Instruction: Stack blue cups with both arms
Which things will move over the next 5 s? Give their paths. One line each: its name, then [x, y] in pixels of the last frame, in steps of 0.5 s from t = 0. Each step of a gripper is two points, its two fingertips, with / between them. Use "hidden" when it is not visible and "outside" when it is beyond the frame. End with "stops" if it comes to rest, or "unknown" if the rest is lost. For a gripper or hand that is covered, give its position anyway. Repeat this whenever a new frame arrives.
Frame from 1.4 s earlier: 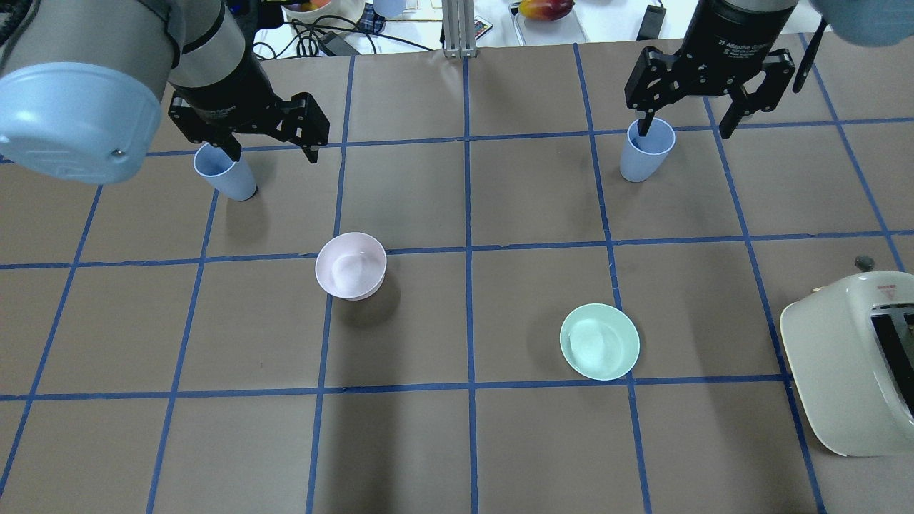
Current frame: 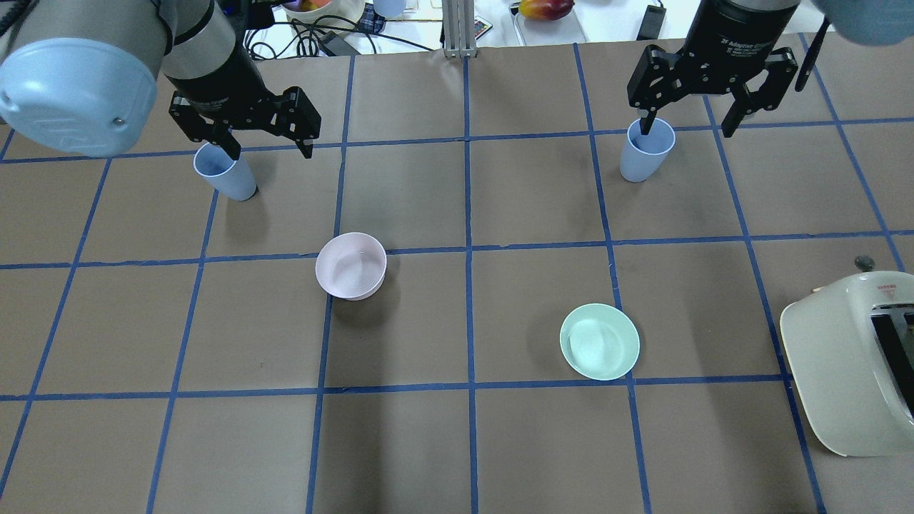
blue cup: [224, 171] [224, 171] [224, 171] [222, 171] [231, 157] [340, 148] [436, 178] [468, 190] stops
blue cup: [647, 148] [647, 148] [647, 148] [647, 148] [647, 148] [647, 148] [650, 150] [648, 144] [635, 126] [550, 134] [488, 150]
robot's left gripper: [241, 154]/[306, 153] [216, 144]/[266, 156] [211, 160]/[247, 175] [224, 166]/[240, 174] [250, 152]/[252, 153] [352, 135]/[355, 135] [462, 171]/[465, 171] [473, 186]/[493, 184] [415, 156]/[467, 147] [346, 158]/[413, 144] [281, 188]/[352, 174]
robot's right gripper: [645, 130]/[720, 133] [651, 124]/[725, 128] [668, 104]/[732, 108] [654, 119]/[710, 123] [655, 137]/[707, 142] [651, 148]/[700, 154] [670, 157]/[675, 158] [677, 148]/[680, 149] [673, 128]/[677, 129] [575, 137]/[578, 138] [505, 156]/[508, 157]

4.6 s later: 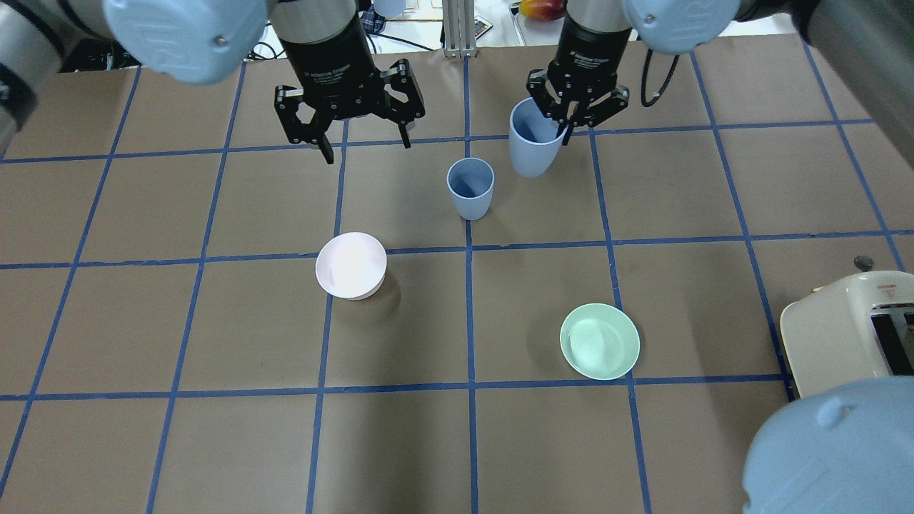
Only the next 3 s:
blue cup: [534, 137] [480, 152] [471, 163] [472, 170] stops
robot's left gripper: [334, 160]/[402, 145] [275, 187]/[347, 175] [268, 163]/[336, 154] [266, 162]/[334, 152] [266, 164]/[333, 155] [266, 169]/[334, 160] [262, 175]/[331, 166]
robot's right gripper: [559, 141]/[563, 142] [501, 157]/[505, 158] [492, 166]/[496, 167] [491, 172]/[496, 173] [476, 147]/[524, 161] [532, 109]/[592, 123] [596, 123]/[664, 127]

